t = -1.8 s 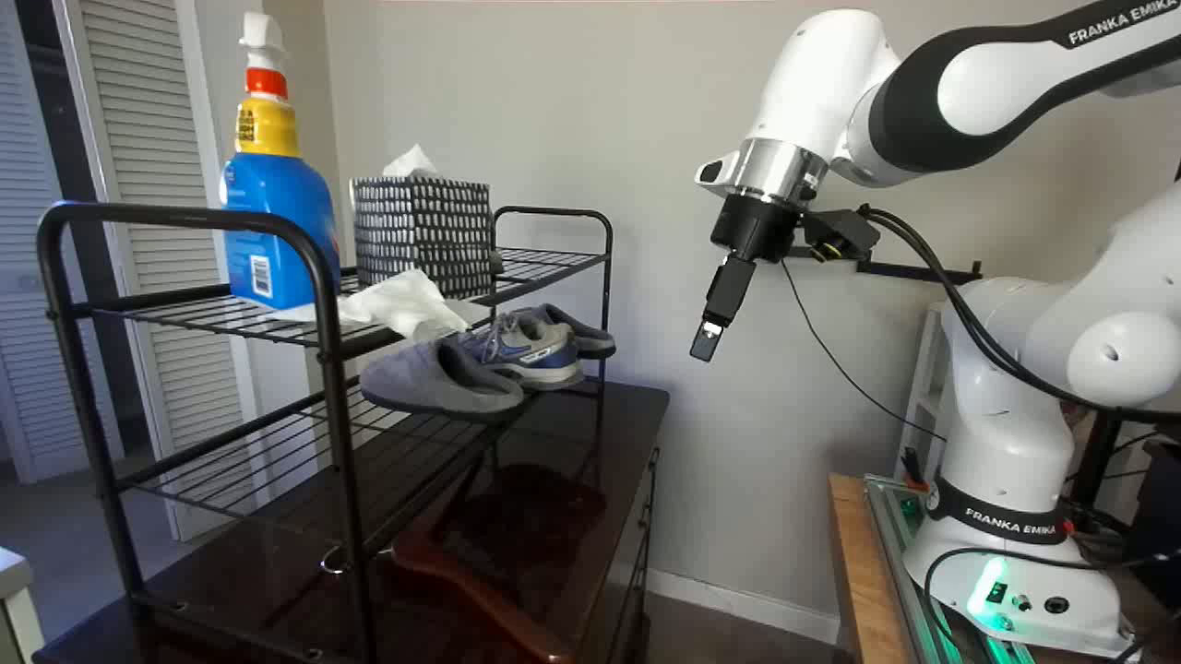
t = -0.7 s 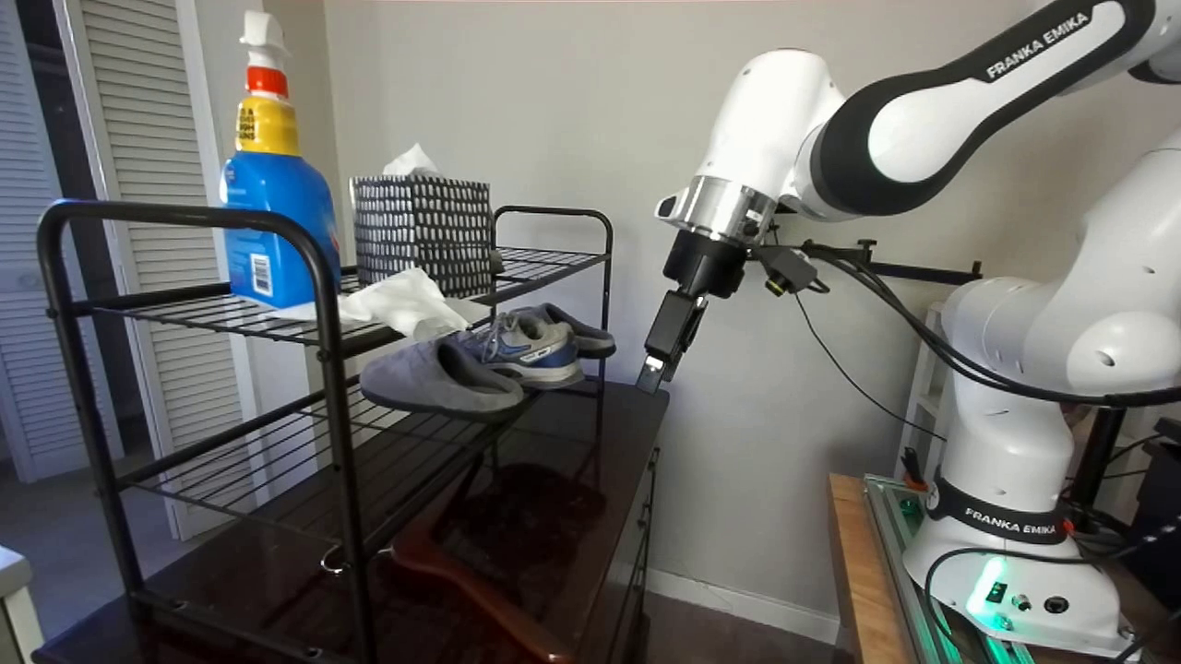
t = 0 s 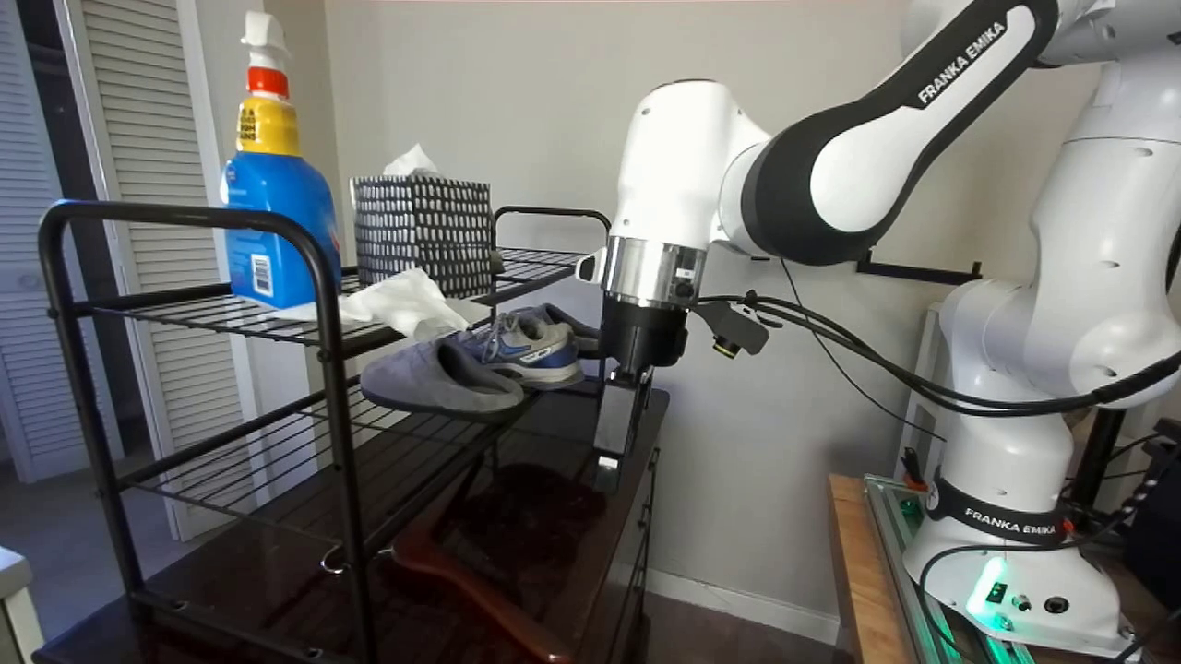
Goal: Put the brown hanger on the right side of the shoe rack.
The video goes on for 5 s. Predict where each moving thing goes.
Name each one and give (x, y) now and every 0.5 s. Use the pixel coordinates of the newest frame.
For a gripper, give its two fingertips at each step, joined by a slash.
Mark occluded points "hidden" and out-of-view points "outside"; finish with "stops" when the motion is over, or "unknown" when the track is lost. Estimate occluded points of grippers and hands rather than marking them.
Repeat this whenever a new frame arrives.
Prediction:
brown wooden hanger: (454, 561) (454, 561) (454, 561) (454, 561) (454, 561) (454, 561) (454, 561) (449, 567) (443, 577) (472, 576) (573, 559)
gripper: (621, 453)/(604, 488) (607, 465)/(588, 506) (593, 493)/(541, 526) (595, 530)/(538, 571) (577, 583)/(516, 640) (559, 615)/outside (559, 618)/outside (542, 637)/(513, 660) (533, 648)/(514, 662) outside (678, 662)/outside

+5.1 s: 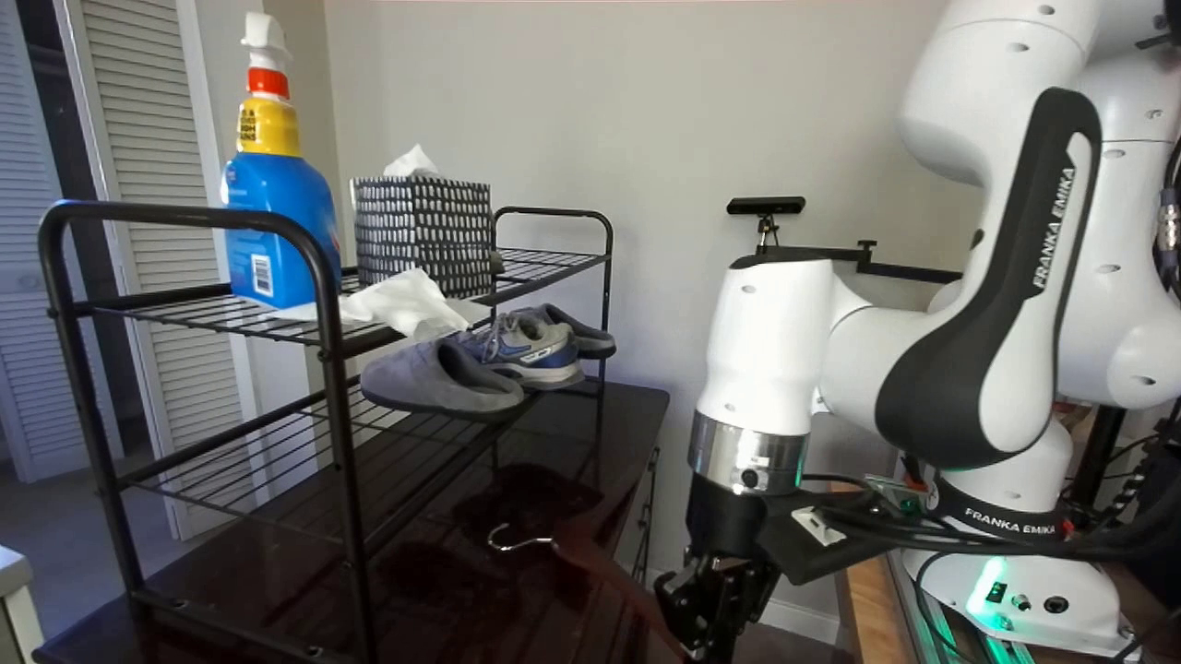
brown wooden hanger: (607, 559) (681, 541) (752, 513) (735, 472) (684, 488) (632, 505) (593, 519) (573, 531) (616, 520) (672, 511) (661, 474)
gripper: outside (764, 638)/(740, 642) (875, 621)/(851, 627) (838, 545)/(816, 547) (796, 515)/(779, 519) (774, 505)/(763, 511) (745, 480)/(737, 485) (716, 455)/(708, 457) (753, 443)/(745, 444) (804, 426)/(789, 428) (753, 395)/(735, 395)

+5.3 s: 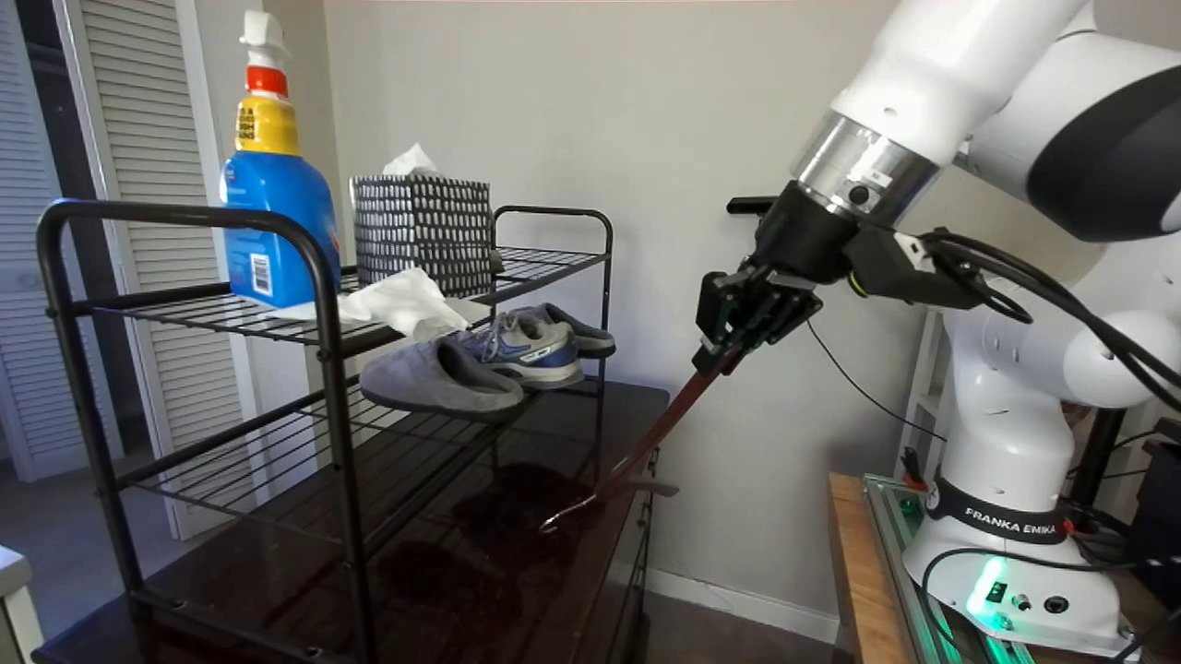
brown wooden hanger: (646, 450) (604, 406) (596, 375) (641, 335) (648, 322) (675, 266) (695, 196) (683, 149) (694, 125) (694, 136) (699, 142)
gripper: (717, 366)/(699, 366) (653, 314)/(635, 316) (654, 269)/(635, 270) (709, 217)/(691, 217) (708, 220)/(690, 220) (749, 147)/(730, 145) (755, 88)/(734, 84) (739, 20)/(719, 13) outside (747, 13)/(728, 5) (742, 24)/(725, 17)

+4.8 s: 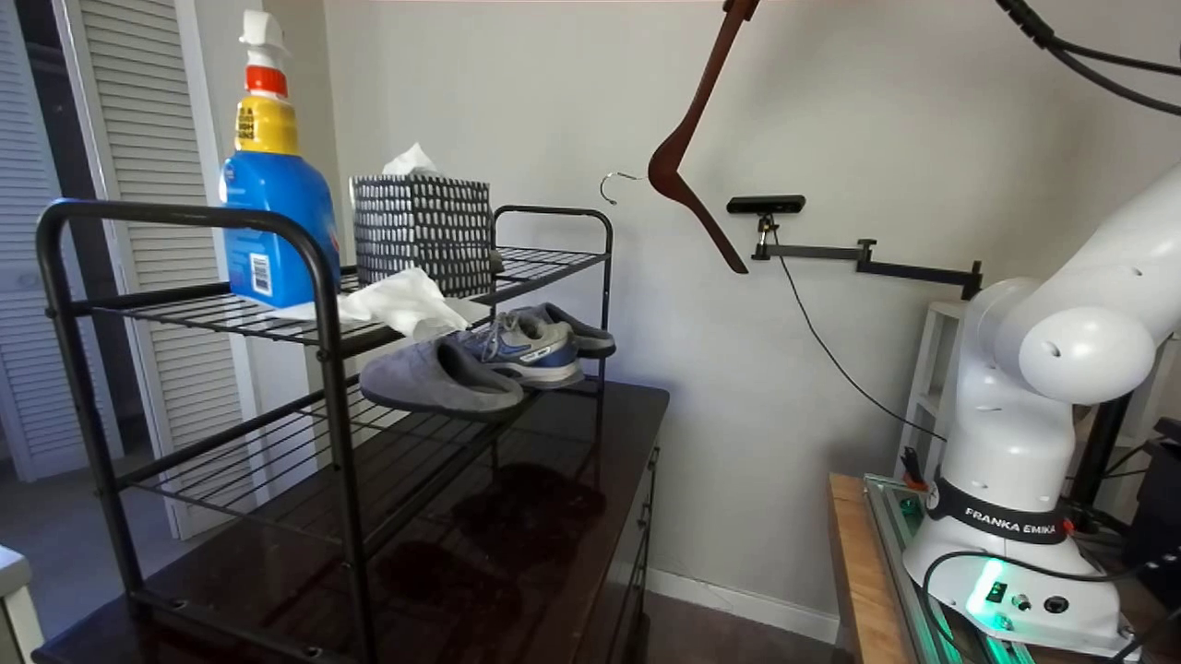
brown wooden hanger: (694, 138) (706, 147) (698, 166) (689, 187) (652, 192) (637, 205) (633, 213) (633, 232) (633, 250) (623, 278) (601, 316)
gripper: (744, 19)/(727, 12) (744, 34)/(727, 27) (731, 86)/(714, 82) (712, 86)/(697, 82) (673, 87)/(659, 82) (654, 104)/(641, 100) (651, 110)/(638, 106) (653, 125)/(639, 122) (662, 121)/(646, 118) (686, 95)/(645, 88) (695, 86)/(645, 77)

